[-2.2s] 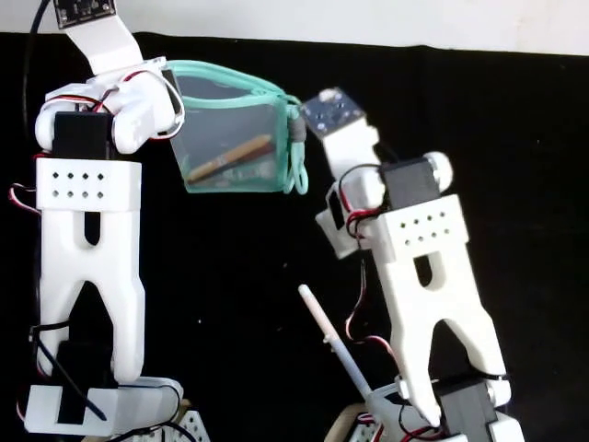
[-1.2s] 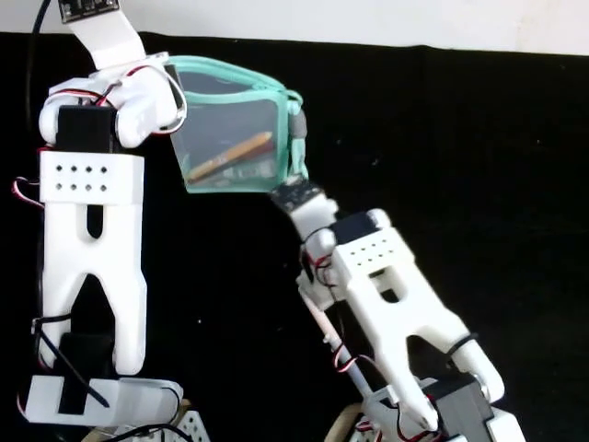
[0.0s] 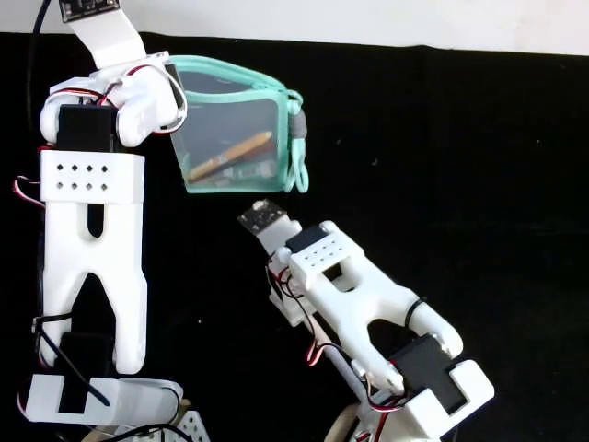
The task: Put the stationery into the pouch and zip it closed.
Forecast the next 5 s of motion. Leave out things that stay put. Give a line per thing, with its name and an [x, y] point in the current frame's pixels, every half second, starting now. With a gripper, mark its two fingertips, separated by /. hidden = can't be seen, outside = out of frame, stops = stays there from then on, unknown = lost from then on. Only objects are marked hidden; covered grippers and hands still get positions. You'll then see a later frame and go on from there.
pink and lavender pen: [331, 346] [349, 319] [372, 266] [371, 148] hidden hidden hidden [211, 83] [219, 114] [223, 126] [223, 126]
right gripper: [306, 311]/[314, 306] [331, 276]/[341, 273] [367, 227]/[377, 226] [368, 107]/[380, 106] [323, 44]/[337, 44] [248, 20]/[263, 19] [185, 1]/[203, 1] [191, 35]/[211, 32] [212, 55]/[240, 53] [248, 42]/[285, 45] [255, 42]/[292, 44]

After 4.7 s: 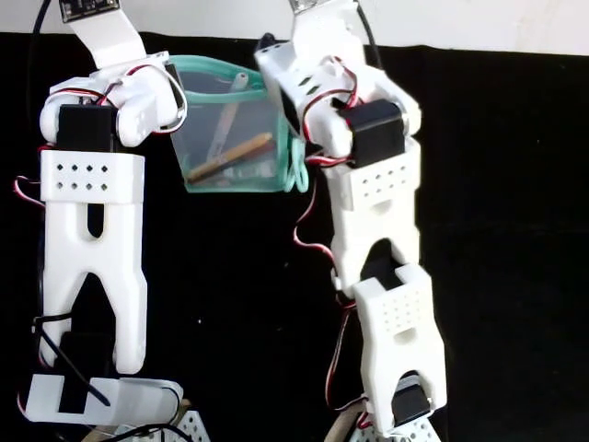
pink and lavender pen: [223, 126] [223, 126] [223, 126] [223, 126] [224, 127] [224, 127] [223, 126] [197, 132] [222, 151] [237, 160] [237, 160]
right gripper: [266, 35]/[305, 39] [247, 47]/[284, 48] [239, 44]/[277, 44] [239, 36]/[276, 39] [241, 53]/[268, 55] [247, 53]/[267, 55] [254, 52]/[266, 54] [206, 66]/[219, 64] [222, 50]/[236, 49] [257, 59]/[270, 57] [288, 77]/[301, 75]

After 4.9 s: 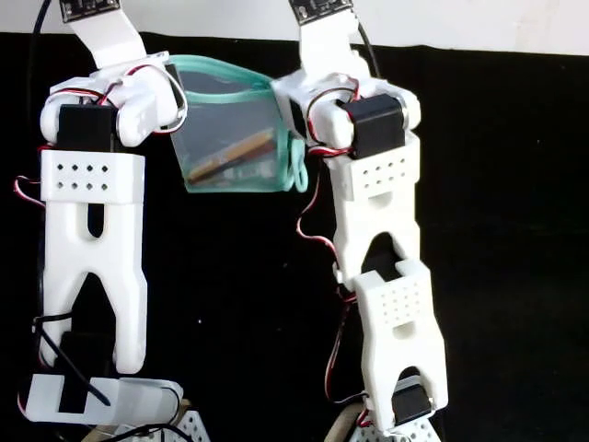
right gripper: [287, 82]/[299, 79] [294, 59]/[306, 58] [311, 103]/[324, 100] [317, 158]/[330, 153] [320, 206]/[335, 199] [312, 219]/[333, 212] [306, 204]/[329, 204] [297, 194]/[324, 198] [286, 191]/[318, 196] [296, 168]/[329, 175] [305, 165]/[330, 171]

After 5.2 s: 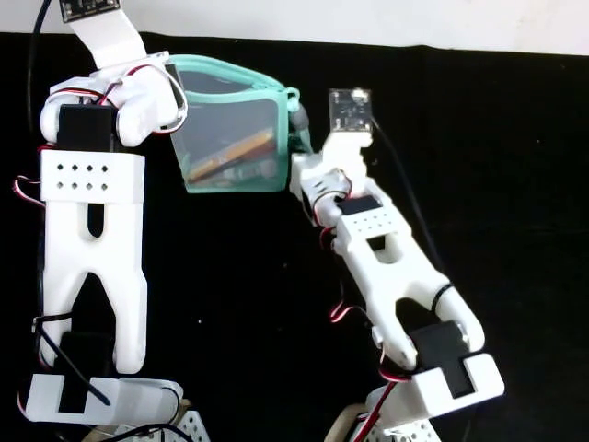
right gripper: [305, 167]/[327, 172] [324, 164]/[337, 166] [323, 166]/[334, 166] [327, 161]/[336, 160] [327, 141]/[335, 139] [325, 115]/[333, 114] [337, 103]/[346, 102] [348, 112]/[357, 112] [352, 150]/[361, 148] [342, 150]/[351, 148] [340, 103]/[350, 101]

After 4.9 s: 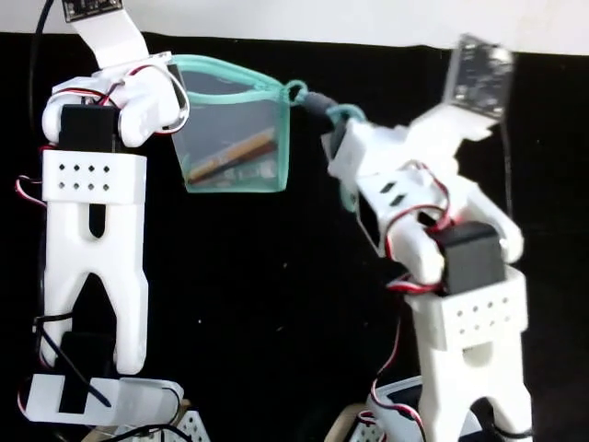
pink and lavender pen: [237, 160] [237, 160] [238, 160] [246, 157] [255, 162] [263, 184] [263, 184] [263, 183] [263, 182] [263, 178] [290, 199]
mesh pouch with teal trim: [232, 127] [233, 127] [235, 124] [248, 117] [262, 127] [263, 147] [263, 147] [263, 146] [264, 145] [267, 140] [292, 164]
left gripper: [178, 86]/[172, 79] [179, 86]/[173, 79] [186, 81]/[180, 75] [203, 60]/[198, 54] [248, 61]/[230, 55] [263, 57]/[198, 60] [246, 113]/[182, 104] [229, 156]/[169, 140] [216, 151]/[171, 139] [222, 155]/[182, 140] [248, 152]/[210, 135]
right gripper: [341, 117]/[351, 115] [339, 48]/[350, 47] [329, 0]/[341, 0] [315, 0]/[327, 0] [314, 0]/[326, 0] [311, 0]/[323, 0] [311, 0]/[323, 0] [311, 0]/[323, 0] [304, 0]/[316, 0] [268, 0]/[280, 0] [265, 0]/[278, 0]

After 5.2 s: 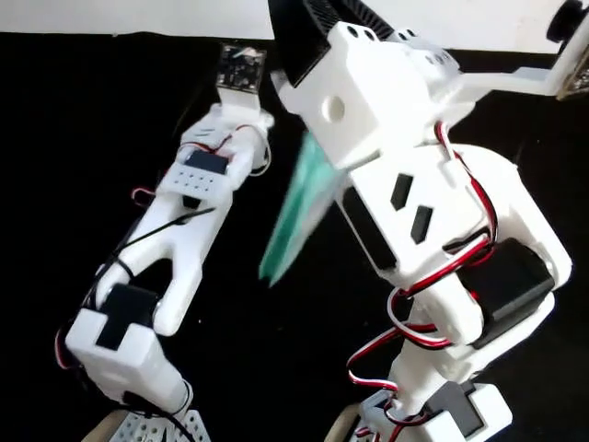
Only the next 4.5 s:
pink and lavender pen: [308, 214] [312, 247] [302, 251] [296, 255] [295, 256] [294, 257] [294, 258] [294, 258] [292, 258] [277, 252]
mesh pouch with teal trim: [307, 180] [309, 208] [301, 218] [294, 223] [294, 224] [292, 225] [291, 227] [290, 227] [289, 227] [265, 219]
left gripper: [264, 148]/[226, 132] [271, 151]/[234, 134] [244, 146]/[205, 134] [190, 132]/[148, 129] [179, 146]/[128, 139] [190, 194]/[131, 172] [201, 241]/[134, 204] [232, 260]/[170, 220] [250, 270]/[188, 229] [262, 259]/[205, 223]
right gripper: [272, 0]/[285, 0] [272, 0]/[285, 0] [271, 0]/[283, 0] [267, 0]/[280, 0] [267, 0]/[280, 0] [266, 0]/[279, 0] [265, 0]/[278, 0] [264, 0]/[277, 0] [264, 0]/[277, 0] [250, 0]/[263, 0]

